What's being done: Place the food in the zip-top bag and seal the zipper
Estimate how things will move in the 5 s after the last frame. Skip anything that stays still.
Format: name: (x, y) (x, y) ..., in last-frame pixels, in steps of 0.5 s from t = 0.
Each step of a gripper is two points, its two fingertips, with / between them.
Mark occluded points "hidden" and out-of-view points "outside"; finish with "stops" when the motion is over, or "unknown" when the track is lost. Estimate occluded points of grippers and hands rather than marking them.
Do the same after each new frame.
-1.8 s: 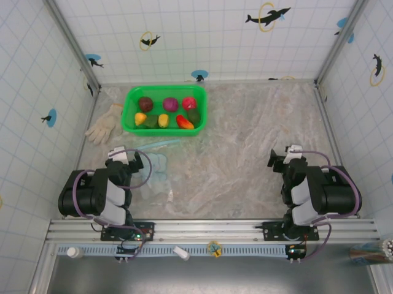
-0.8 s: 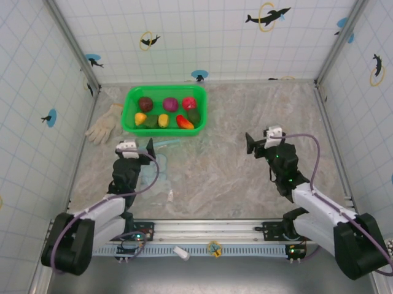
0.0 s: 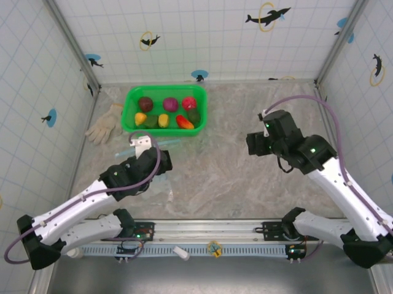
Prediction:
green plastic basket: (165, 110) (170, 110) (175, 110) (192, 111) (225, 115) stops
clear zip-top bag: (150, 173) (150, 173) (150, 173) (150, 173) (150, 173) (150, 173) (150, 173) (149, 173) (146, 172) (143, 171) (146, 165)
green bell pepper: (151, 121) (156, 122) (160, 122) (177, 124) (214, 127) stops
purple onion: (170, 104) (174, 104) (177, 104) (195, 105) (234, 106) stops
dark maroon round fruit: (145, 104) (149, 105) (153, 105) (171, 106) (208, 108) stops
red apple: (189, 103) (193, 103) (198, 103) (214, 104) (249, 108) (249, 108) (249, 108) hidden hidden hidden hidden
yellow-orange pear: (140, 118) (144, 119) (149, 120) (165, 121) (201, 125) (199, 123) stops
small yellow pepper: (163, 121) (168, 121) (172, 121) (190, 122) (227, 125) stops
red-orange mango: (184, 123) (189, 122) (194, 122) (210, 124) (244, 128) (244, 128) (244, 128) (244, 128) (244, 128) (244, 128) hidden
dark green avocado: (193, 116) (198, 116) (203, 116) (219, 117) (252, 121) (252, 121) hidden hidden hidden hidden hidden
robot's left gripper: (143, 156)/(167, 152) (150, 169)/(172, 164) (144, 171)/(164, 164) (143, 166)/(164, 158) (145, 159)/(156, 144) (144, 147)/(149, 130) (143, 155)/(147, 141) (144, 158)/(146, 151) (146, 152)/(146, 152) (147, 144)/(147, 144) (169, 140)/(169, 140)
robot's right gripper: (247, 139)/(270, 135) (207, 127)/(227, 131) (203, 113)/(218, 117) (238, 113)/(250, 115) (262, 97)/(277, 102) (256, 114)/(273, 118) (253, 122)/(271, 123) (249, 122)/(267, 121) (251, 120)/(268, 119) (249, 119)/(267, 118) (219, 136)/(233, 134)

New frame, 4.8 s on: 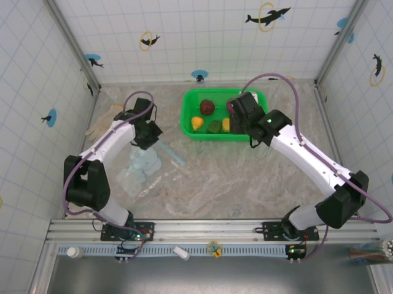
green plastic basket: (225, 115) (225, 115) (225, 115) (225, 115) (225, 115) (225, 115) (225, 115) (225, 115) (225, 115) (226, 116) (238, 126)
clear zip-top bag: (142, 165) (150, 164) (158, 162) (165, 161) (165, 161) (169, 159) (175, 156) (181, 154) (171, 151) (163, 148) (160, 144)
green bell pepper: (214, 127) hidden hidden hidden hidden hidden hidden (214, 127) (214, 127) (215, 128) (225, 138)
purple onion: (234, 106) (234, 106) (234, 106) (234, 106) (234, 106) (234, 106) (234, 106) (234, 106) (234, 106) (235, 108) (246, 119)
dark maroon round fruit: (207, 107) (207, 107) (207, 107) (207, 107) (207, 107) (207, 107) (207, 107) (207, 107) (207, 107) (208, 109) (219, 118)
red apple: hidden hidden hidden (249, 108) (249, 108) (249, 108) (249, 108) (249, 108) hidden hidden (255, 119)
yellow-orange pear: (196, 123) (196, 123) (196, 123) (196, 123) (196, 123) (196, 123) (196, 123) (196, 123) (196, 123) (197, 124) (207, 131)
small yellow pepper: (227, 125) hidden hidden hidden (227, 125) hidden hidden hidden hidden (228, 126) (238, 135)
red-orange mango: hidden hidden hidden (244, 128) (244, 128) (244, 128) (244, 128) (244, 128) (244, 128) (245, 130) (255, 142)
robot's left gripper: (155, 141)/(155, 141) (181, 141)/(181, 141) (185, 149)/(185, 149) (179, 152)/(182, 152) (178, 153)/(182, 152) (182, 155)/(183, 155) (177, 141)/(177, 141) (175, 142)/(175, 142) (173, 139)/(173, 139) (166, 135)/(166, 135) (161, 131)/(161, 131)
robot's right gripper: (234, 121)/(253, 120) (202, 144)/(214, 142) (190, 151)/(194, 150) (188, 151)/(188, 151) (187, 152)/(187, 152) (187, 153)/(187, 153) (204, 150)/(204, 150) (208, 151)/(212, 151) (220, 113)/(227, 115) (247, 122)/(248, 122) (268, 144)/(269, 144)

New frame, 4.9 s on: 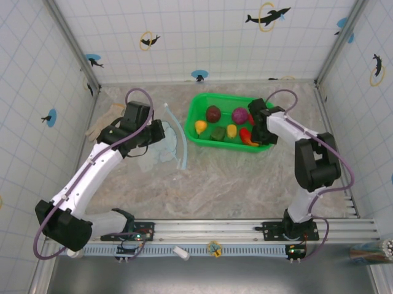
green plastic basket: (231, 122) (265, 140) stops
clear zip-top bag: (160, 143) (160, 145) (164, 147) (169, 149) (174, 151) (182, 147) (185, 143) stops
green bell pepper: (218, 134) (252, 155) (254, 156) (256, 157) (257, 153) (219, 134) (197, 135) (184, 143) (171, 152) (166, 155) (166, 155)
purple onion: (240, 115) (271, 135) hidden hidden hidden hidden (274, 135) stops
dark maroon round fruit: (213, 114) (241, 132) (242, 133) (244, 134) (246, 134) hidden hidden hidden (246, 134) stops
red apple: (255, 119) hidden hidden hidden hidden (291, 135) (291, 135) hidden hidden hidden (290, 135)
yellow-orange pear: (201, 127) (232, 148) (232, 149) stops
small yellow pepper: (232, 131) (265, 150) (267, 151) (270, 153) stops
red-orange mango: (248, 138) (282, 157) (284, 158) (285, 159) (287, 160) (287, 159) hidden hidden (287, 159) stops
robot's left gripper: (162, 132)/(162, 132) (163, 133)/(163, 133) (171, 138)/(171, 138) (175, 138)/(175, 138) (181, 138)/(181, 138) (187, 134)/(187, 134) (188, 129)/(188, 129) (189, 123)/(189, 123) (184, 126)/(184, 126) (189, 127)/(189, 127) (189, 128)/(189, 128)
robot's right gripper: (264, 142)/(264, 142) (294, 156)/(299, 157) (255, 143)/(271, 151) (249, 155)/(263, 162) (253, 147)/(263, 150) (213, 132)/(222, 132) (190, 135)/(199, 134) (187, 133)/(203, 133) (224, 118)/(239, 121) (265, 133)/(283, 142) (265, 130)/(282, 139)

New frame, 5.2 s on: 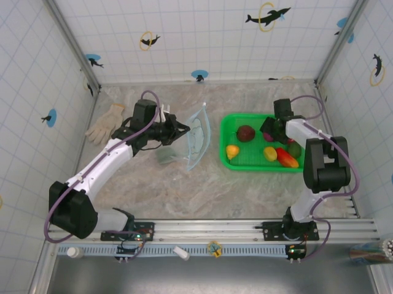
clear zip-top bag: (184, 142) (186, 139) (188, 137) (193, 135) (199, 138) (198, 139) (194, 136) (191, 134) stops
green bell pepper: (166, 155) (168, 156) (171, 157) (177, 159) (187, 164) (189, 166) (186, 165) (182, 163) (178, 160) (174, 157) (175, 157)
purple onion: (271, 134) (245, 129) (218, 124) (202, 126) (195, 141) (190, 148) (187, 147) (183, 145) (181, 143) stops
robot's left gripper: (189, 129)/(189, 129) (189, 129)/(189, 129) (189, 122)/(189, 122) (187, 122)/(187, 122) (189, 122)/(189, 122) (188, 123)/(188, 123) (181, 120)/(181, 120) (172, 110)/(172, 110) (185, 122)/(185, 122) (192, 118)/(192, 118) (197, 117)/(197, 117)
robot's right gripper: (264, 129)/(279, 137) (267, 123)/(280, 132) (224, 118)/(237, 122) (195, 125)/(209, 125) (188, 128)/(207, 126) (198, 121)/(216, 119) (237, 125)/(255, 128) (248, 139)/(267, 141) (247, 140)/(266, 146) (243, 134)/(260, 141) (237, 125)/(250, 132)

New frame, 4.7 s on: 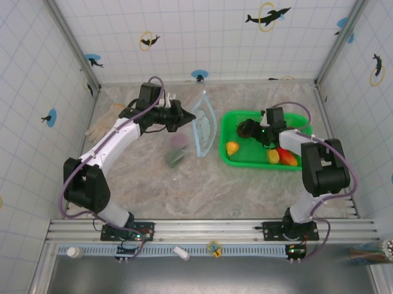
clear zip-top bag: (191, 132) (192, 132) (192, 132) (192, 131) (196, 130) (202, 137) (199, 146) (195, 145) (199, 138) (208, 135) (205, 135)
green bell pepper: (174, 157) (175, 157) (175, 157) (175, 157) (183, 157) (195, 167) (193, 178) (191, 177) (195, 169) stops
purple onion: (179, 142) (180, 142) (180, 142) (180, 142) (185, 141) (191, 152) (188, 162) (185, 162) (188, 154) (192, 149) (192, 149)
dark maroon round fruit: (245, 129) (240, 129) (244, 127) (226, 119) (209, 119) (199, 124) (188, 138) (176, 150) (175, 144) (183, 137) (182, 138)
robot's left gripper: (195, 118)/(195, 118) (197, 117)/(197, 117) (196, 118)/(196, 118) (196, 116)/(196, 116) (195, 112)/(195, 112) (190, 124)/(190, 124) (189, 132)/(189, 132) (186, 132)/(186, 132) (192, 115)/(192, 115) (217, 123)/(217, 123) (207, 124)/(207, 124)
robot's right gripper: (240, 128)/(256, 136) (238, 125)/(248, 131) (244, 123)/(253, 128) (239, 115)/(249, 119) (206, 124)/(217, 123) (191, 119)/(204, 118) (187, 126)/(201, 125) (193, 128)/(207, 127) (243, 119)/(259, 122) (275, 131)/(296, 137) (279, 129)/(301, 133)

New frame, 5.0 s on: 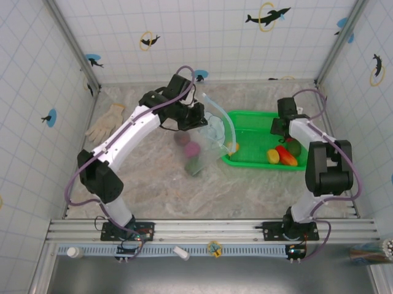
red apple: (290, 135) (285, 134) (268, 132) (244, 132) (220, 132) (205, 135) (203, 142) (202, 150) (201, 154) stops
robot's left gripper: (207, 124)/(207, 124) (201, 128)/(201, 128) (200, 128)/(200, 128) (198, 127)/(198, 127) (199, 127)/(199, 127) (191, 120)/(191, 120) (185, 119)/(185, 119) (186, 121)/(186, 121) (187, 127)/(187, 127) stops
robot's right gripper: (280, 129)/(301, 134) (274, 129)/(293, 133) (262, 128)/(275, 132) (246, 108)/(257, 113) (208, 117)/(220, 119) (191, 134)/(208, 134) (197, 117)/(212, 118) (246, 114)/(262, 119) (266, 143)/(283, 148) (263, 154)/(279, 157) (265, 152)/(274, 153)

